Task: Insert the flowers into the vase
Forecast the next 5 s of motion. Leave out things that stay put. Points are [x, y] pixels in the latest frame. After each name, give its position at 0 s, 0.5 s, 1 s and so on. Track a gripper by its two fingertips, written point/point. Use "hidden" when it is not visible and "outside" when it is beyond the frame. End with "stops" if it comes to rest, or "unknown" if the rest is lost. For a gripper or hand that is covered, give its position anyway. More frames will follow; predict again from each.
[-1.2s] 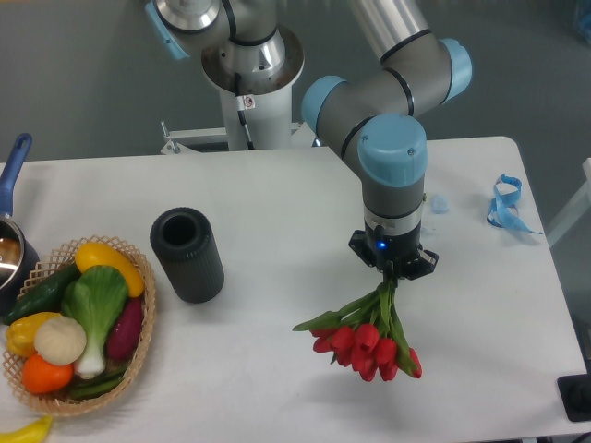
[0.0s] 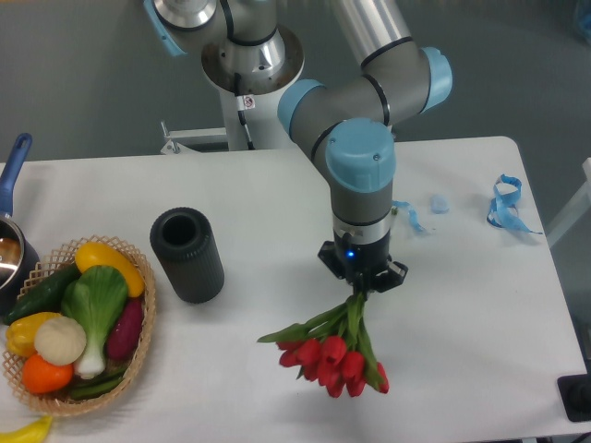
red tulip bouquet: [334, 345] [279, 367] [210, 322] [157, 246] [121, 183] [110, 161] [119, 171] [134, 188] [152, 206] [166, 219] [166, 221]
gripper: [359, 292]/[359, 292] [314, 331]/[314, 331] [237, 316]/[237, 316] [176, 251]/[176, 251] [137, 204]/[137, 204] [133, 202]/[133, 202] [144, 211]/[144, 211] [161, 229]/[157, 223] [185, 245]/[156, 202] [203, 244]/[172, 203] [239, 239]/[202, 202]

